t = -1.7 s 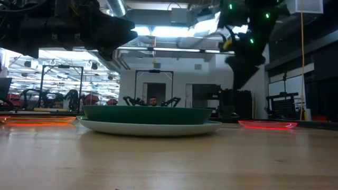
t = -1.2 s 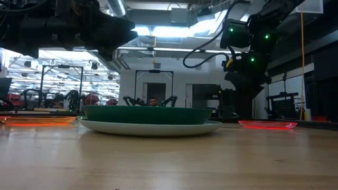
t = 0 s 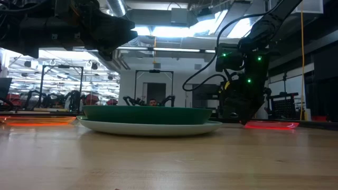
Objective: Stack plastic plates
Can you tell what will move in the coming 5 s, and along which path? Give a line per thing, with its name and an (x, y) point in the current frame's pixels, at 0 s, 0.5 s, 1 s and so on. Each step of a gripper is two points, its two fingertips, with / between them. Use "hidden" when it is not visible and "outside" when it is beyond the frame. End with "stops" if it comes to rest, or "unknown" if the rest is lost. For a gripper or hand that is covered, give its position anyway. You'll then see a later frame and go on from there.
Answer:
translucent red plastic plate: (270, 125) (259, 124) (245, 122) (235, 123) (235, 125) (235, 125) (233, 125) (228, 122) (210, 106) (184, 93) (174, 101)
robot's left gripper: (136, 33)/(134, 26) (136, 33)/(133, 26) (136, 33)/(133, 27) (136, 33)/(133, 26) (136, 33)/(133, 26) (136, 34)/(133, 27) (136, 34)/(133, 27) (136, 34)/(134, 27) (136, 34)/(134, 27) (136, 26)/(133, 18) (135, 25)/(132, 17)
robot's right gripper: (243, 121)/(245, 119) (245, 122)/(245, 122) (239, 116)/(239, 116) (231, 116)/(231, 116) (230, 117)/(231, 115) (229, 124)/(228, 121) (228, 123)/(228, 120) (228, 120)/(228, 120) (211, 89)/(211, 89) (189, 69)/(189, 69) (174, 83)/(174, 83)

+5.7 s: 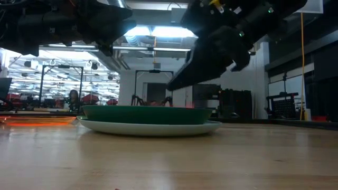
translucent light green plastic plate: hidden hidden hidden hidden hidden hidden hidden hidden hidden (184, 95) (170, 94)
robot's right gripper: (168, 85)/(167, 85) (175, 58)/(178, 57) (183, 77)/(189, 78) (188, 107)/(195, 108) (186, 114)/(193, 116) (186, 120)/(190, 121) (190, 120)/(191, 120) (203, 111)/(203, 111) (203, 88)/(203, 88) (199, 82)/(199, 82) (184, 74)/(184, 74)

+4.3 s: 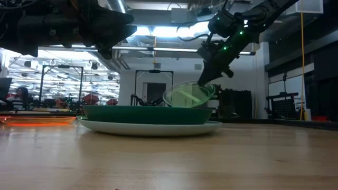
translucent light green plastic plate: (189, 95) (176, 94) (162, 94) (155, 100) hidden hidden hidden hidden hidden hidden hidden
translucent orange plastic plate: (37, 121) (37, 121) (37, 121) (37, 121) (37, 121) (37, 121) (37, 121) (37, 121) (38, 121) (44, 119) (66, 107)
robot's left gripper: (136, 28)/(132, 20) (136, 29)/(132, 21) (135, 25)/(132, 17) (135, 25)/(132, 16) (135, 24)/(132, 16) (153, 64)/(152, 61) (91, 87)/(89, 88) (45, 109)/(41, 113) (34, 120)/(30, 126) (34, 124)/(34, 124) (58, 108)/(58, 108)
robot's right gripper: (199, 81)/(199, 81) (193, 79)/(193, 79) (171, 75)/(171, 75) (165, 87)/(165, 87) (167, 77)/(170, 81) (198, 45)/(196, 51) (240, 43)/(235, 51) (237, 64)/(234, 69) (237, 66)/(234, 71) (235, 67)/(233, 71) (236, 71)/(234, 74)

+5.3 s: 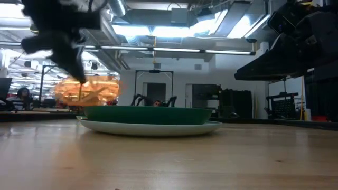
translucent orange plastic plate: (88, 91) (144, 69) (154, 102) hidden hidden hidden hidden hidden hidden hidden hidden
translucent light green plastic plate: (101, 119) (101, 119) (101, 119) (101, 119) (101, 119) (101, 119) (101, 119) (101, 119) (101, 119) (100, 118) (105, 112)
robot's left gripper: (84, 84)/(84, 84) (131, 58)/(131, 58) (137, 99)/(136, 99) (126, 101)/(121, 105) (114, 67)/(108, 66) (99, 85)/(96, 85) (91, 104)/(89, 107) (96, 114)/(95, 117) (98, 119)/(97, 121) (97, 120)/(97, 120) (99, 111)/(99, 111)
robot's right gripper: (236, 71)/(234, 75) (237, 72)/(235, 76) (237, 72)/(235, 76) (237, 72)/(235, 76) (234, 85)/(233, 87) (232, 102)/(233, 101) (232, 104)/(234, 103) (233, 104)/(234, 103) (230, 114)/(232, 113) stops

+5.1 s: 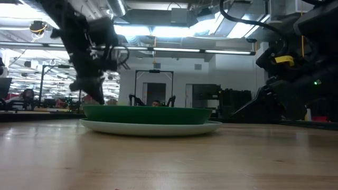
translucent light green plastic plate: (107, 110) (131, 78) (148, 72) (154, 80) hidden hidden hidden hidden hidden hidden hidden
robot's left gripper: (102, 104)/(102, 104) (124, 71)/(124, 71) (137, 58)/(137, 58) (135, 89)/(134, 89) (112, 76)/(105, 76) (116, 54)/(112, 51) (106, 64)/(103, 62) (97, 59)/(97, 59) (90, 46)/(90, 46) (90, 50)/(90, 50) (90, 50)/(90, 50)
robot's right gripper: (230, 115)/(232, 114) (230, 115)/(232, 114) (230, 115)/(232, 114) (230, 116)/(232, 114) (231, 116)/(232, 115) (225, 91)/(225, 92) (238, 64)/(237, 66) (255, 59)/(255, 60) (263, 52)/(263, 53) (263, 55)/(262, 56) (263, 55)/(262, 56)

